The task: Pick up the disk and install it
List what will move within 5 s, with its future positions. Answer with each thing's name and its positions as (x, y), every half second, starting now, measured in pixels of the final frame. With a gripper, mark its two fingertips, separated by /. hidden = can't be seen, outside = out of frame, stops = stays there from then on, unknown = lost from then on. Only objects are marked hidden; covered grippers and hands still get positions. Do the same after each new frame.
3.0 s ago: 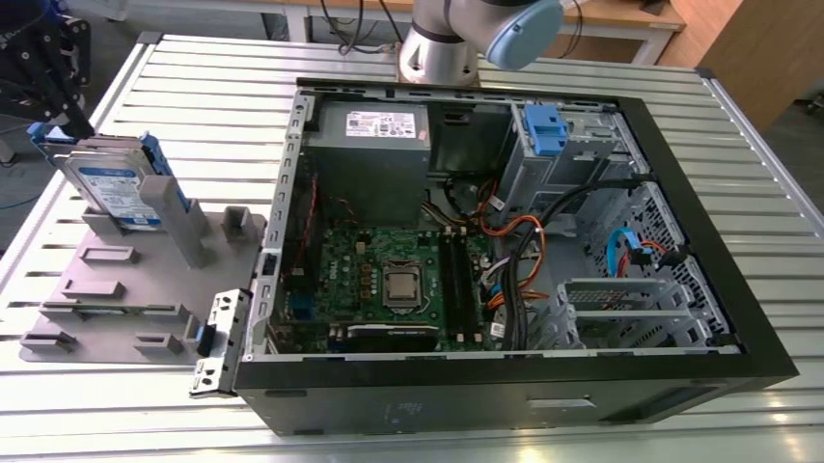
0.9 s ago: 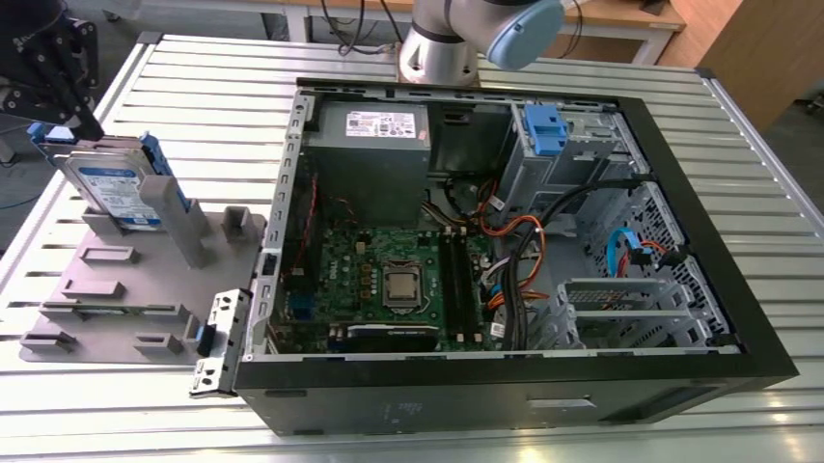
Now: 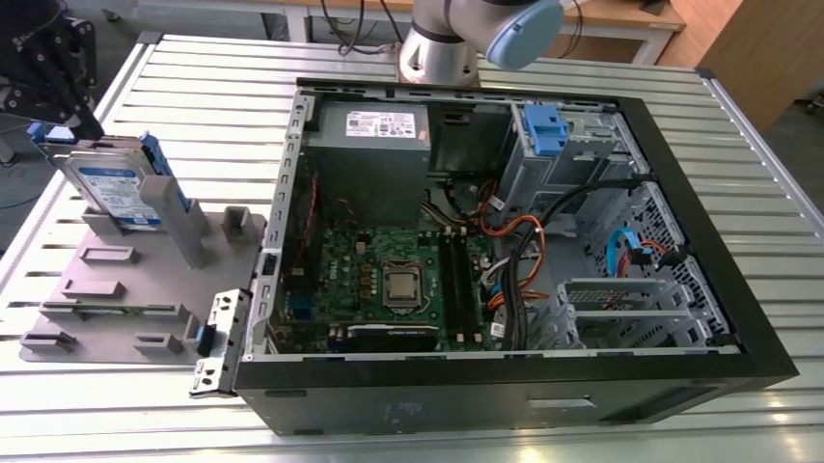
black robot gripper: (95, 140)/(102, 135) (94, 140)/(100, 135) (92, 141)/(100, 134) (89, 143)/(102, 130) (83, 148)/(105, 123) (80, 152)/(107, 120) (83, 155)/(109, 122) (87, 158)/(111, 125) (90, 161)/(114, 129) stops

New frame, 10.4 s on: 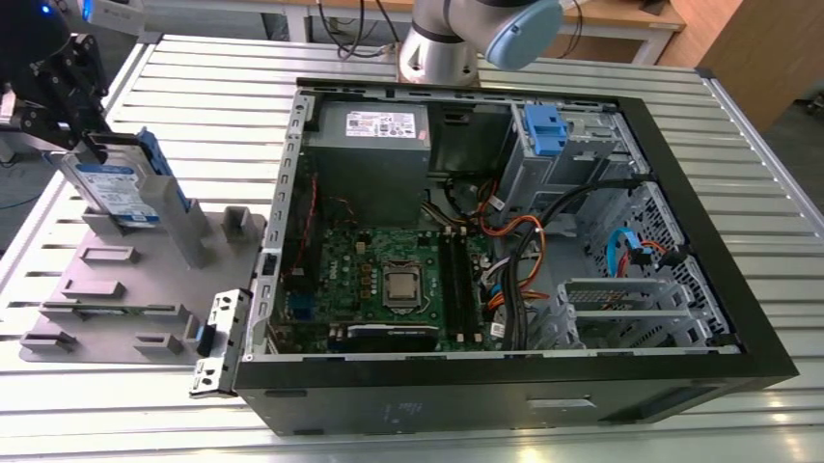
hard disk in blue caddy: (115, 181) (115, 181) (115, 180) (114, 179) (111, 174) (107, 167) (98, 152) (90, 137) (82, 122) (73, 105) (65, 91)
black robot gripper: (100, 162)/(111, 145) (100, 161)/(111, 145) (100, 161)/(111, 144) (100, 160)/(110, 143) (95, 154)/(106, 137) (89, 144)/(100, 129) (76, 127)/(88, 111) (64, 110)/(76, 95) (51, 93)/(64, 78) (37, 73)/(50, 58) (24, 55)/(38, 40)

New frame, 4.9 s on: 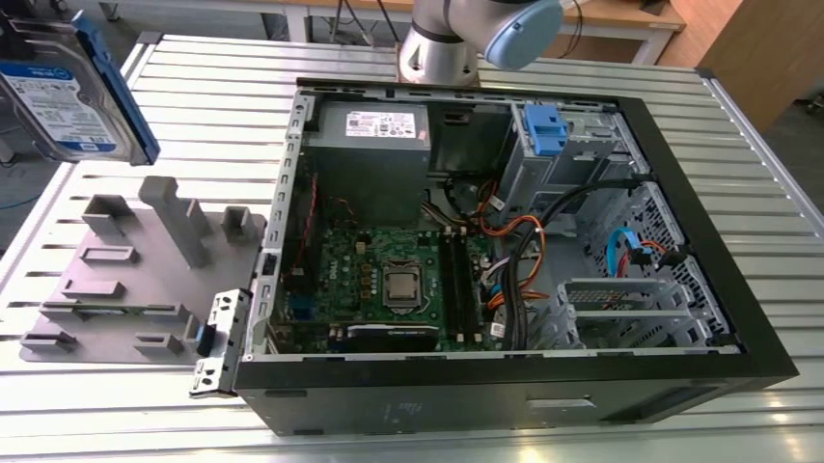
hard disk in blue caddy: (66, 93) (63, 87) (63, 87) (57, 76) (51, 66) (46, 57) (41, 48) (42, 48) (45, 48) (53, 48) (62, 49)
black robot gripper: (26, 58)/(40, 42) (21, 50)/(35, 36) (21, 50)/(35, 36) (12, 36)/(26, 22) (6, 28)/(21, 14) outside outside outside outside outside outside

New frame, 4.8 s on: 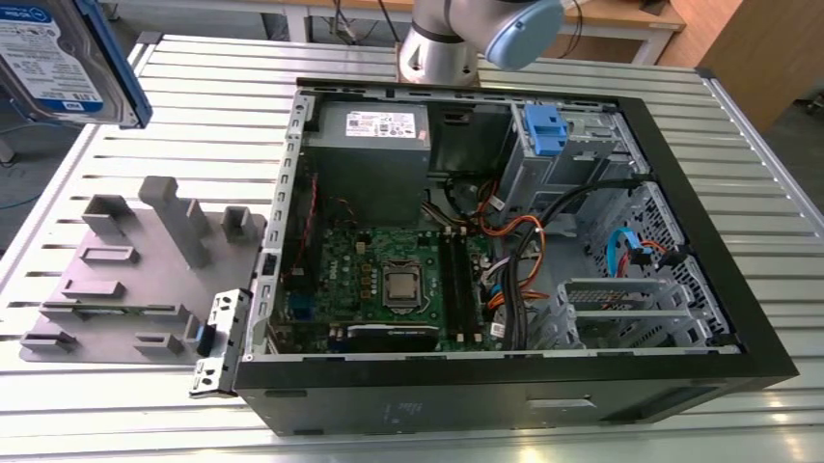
hard disk in blue caddy: (58, 49) (67, 49) (76, 49) (82, 49) (87, 50) (93, 50) (99, 50) (104, 51) (109, 51) (114, 51) (121, 52)

